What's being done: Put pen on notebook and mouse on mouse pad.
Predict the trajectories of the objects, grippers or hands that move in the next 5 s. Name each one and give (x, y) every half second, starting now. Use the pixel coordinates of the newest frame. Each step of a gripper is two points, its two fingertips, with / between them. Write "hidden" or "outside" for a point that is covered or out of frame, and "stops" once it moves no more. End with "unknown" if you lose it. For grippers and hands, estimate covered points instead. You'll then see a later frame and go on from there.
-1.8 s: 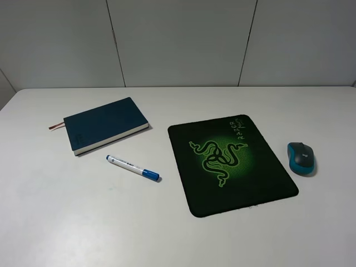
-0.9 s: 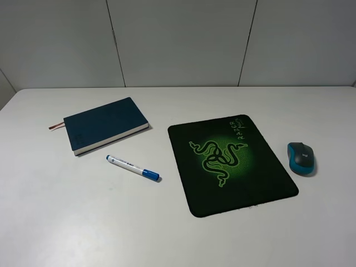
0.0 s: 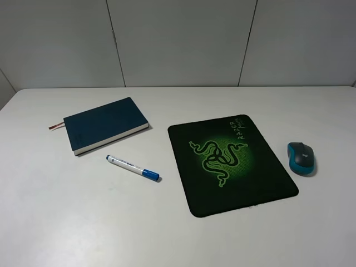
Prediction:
teal and grey computer mouse: (301, 159) (301, 159) (301, 159) (301, 159) (301, 159) (301, 159) (301, 159) (302, 159) (303, 159) (309, 153) (307, 148)
right gripper: outside (335, 98)/(355, 96) (319, 115)/(347, 114) (303, 132)/(338, 132) (286, 149)/(329, 149) (285, 155)/(327, 153) (284, 160)/(324, 158) (286, 161)/(320, 159) (290, 161)/(316, 159) (295, 154)/(321, 152) (292, 148)/(319, 147)

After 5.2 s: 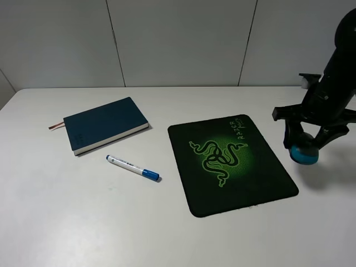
teal and grey computer mouse: (303, 148) (266, 150) (249, 155) (236, 163) (234, 165) (230, 167) stops
right gripper: (288, 147)/(315, 147) (251, 151)/(278, 148) (234, 157)/(261, 153) (222, 165)/(247, 161) (219, 166)/(247, 161) (212, 163)/(251, 153) (214, 145)/(255, 134) (223, 131)/(269, 121) (238, 101)/(288, 93) (306, 140)/(355, 133) outside

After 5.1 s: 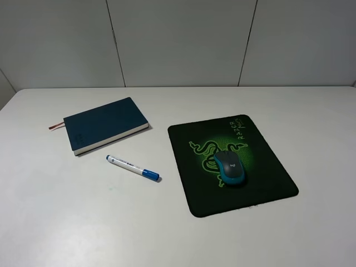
left gripper: outside outside outside outside outside outside outside outside outside (60, 133)/(41, 88) (71, 157)/(60, 114)

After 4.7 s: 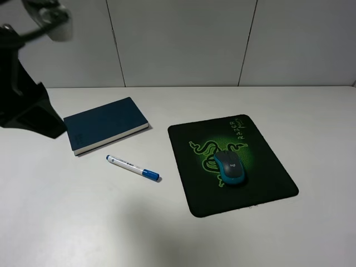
white marker pen with blue cap: (133, 168) (133, 168) (133, 168) (133, 168) (133, 168) (133, 168) (134, 166) (135, 161) (135, 156) (128, 144) (117, 124)
left gripper: (60, 133)/(41, 88) (77, 170)/(70, 129) (94, 190)/(95, 153) (113, 182)/(114, 152) (126, 179)/(128, 152) (131, 180)/(132, 155) (133, 176)/(135, 159) (133, 170)/(135, 158) (133, 165)/(133, 153) (128, 152)/(127, 140) (121, 130)/(120, 120)

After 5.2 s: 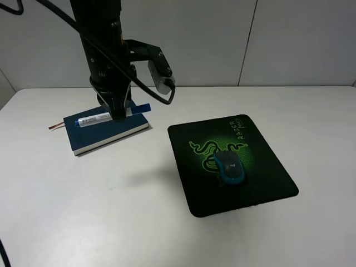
white marker pen with blue cap: (113, 115) (92, 104) (86, 107) (92, 112) (96, 117) (97, 120) (98, 123) stops
left gripper: (119, 120)/(117, 110) (99, 108)/(96, 99) (93, 110)/(90, 102) (97, 115)/(94, 107) (102, 119)/(98, 112) (105, 121)/(96, 110) (108, 124)/(93, 107) (109, 122)/(89, 103) (107, 111)/(82, 93) (73, 99)/(54, 83) (31, 90)/(20, 76)

